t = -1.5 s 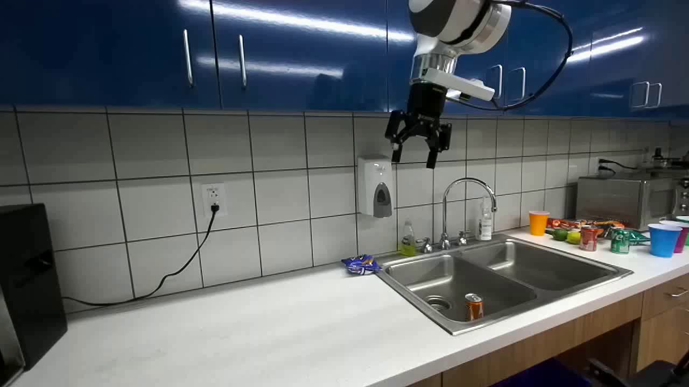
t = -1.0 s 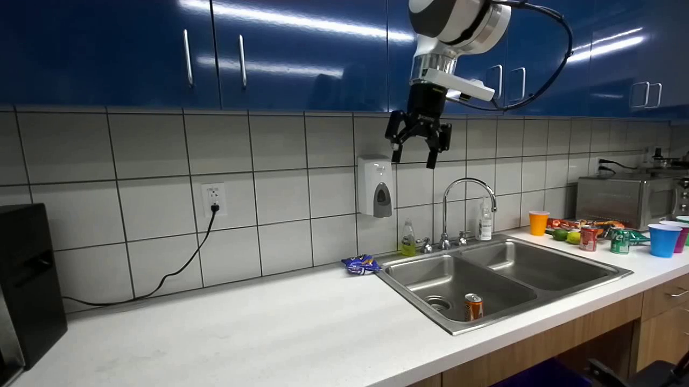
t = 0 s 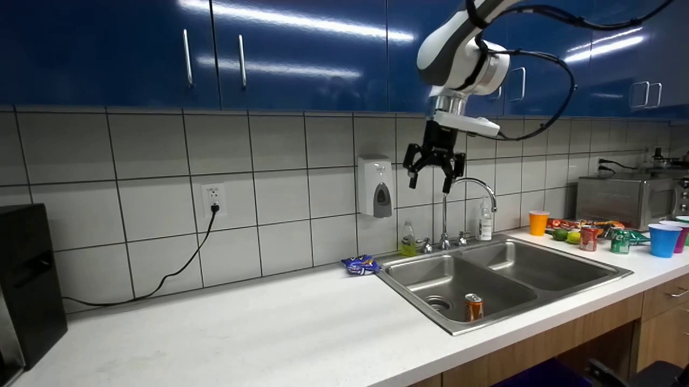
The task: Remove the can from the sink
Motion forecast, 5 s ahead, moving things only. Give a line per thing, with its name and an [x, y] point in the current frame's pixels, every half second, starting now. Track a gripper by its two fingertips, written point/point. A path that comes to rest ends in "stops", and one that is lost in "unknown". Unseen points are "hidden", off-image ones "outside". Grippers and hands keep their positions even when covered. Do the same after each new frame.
gripper: [444, 191]/[414, 188] [464, 206]/[434, 203] [476, 225]/[447, 223] [479, 247]/[450, 246] [489, 262]/[460, 262] [502, 269]/[473, 269] [498, 279]/[470, 280] [491, 286]/[464, 287] [489, 294]/[463, 295] [488, 301]/[462, 304] [486, 305]/[461, 308]

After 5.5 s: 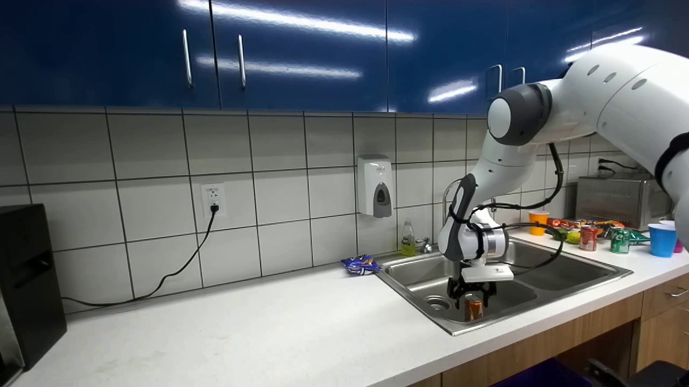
orange soda can: [474, 312] [471, 311] [469, 309] [458, 293] [448, 271] [432, 256] [410, 264] [399, 278] [399, 288] [398, 298] [398, 306]
gripper: [484, 305]/[459, 308] [478, 306]/[461, 308] [476, 304]/[460, 306] [464, 285]/[449, 288] [455, 263]/[439, 266] [440, 246]/[424, 249] [413, 255]/[398, 260] [402, 271]/[386, 276] [402, 283]/[387, 289] [402, 289]/[388, 296] [402, 294]/[387, 302]

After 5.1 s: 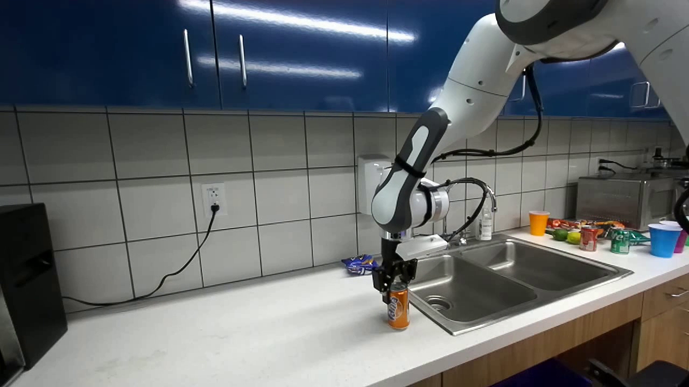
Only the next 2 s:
gripper: [402, 295]/[387, 302] [404, 294]/[386, 303] [405, 290]/[383, 300] [400, 277]/[378, 287] [401, 267]/[379, 277]

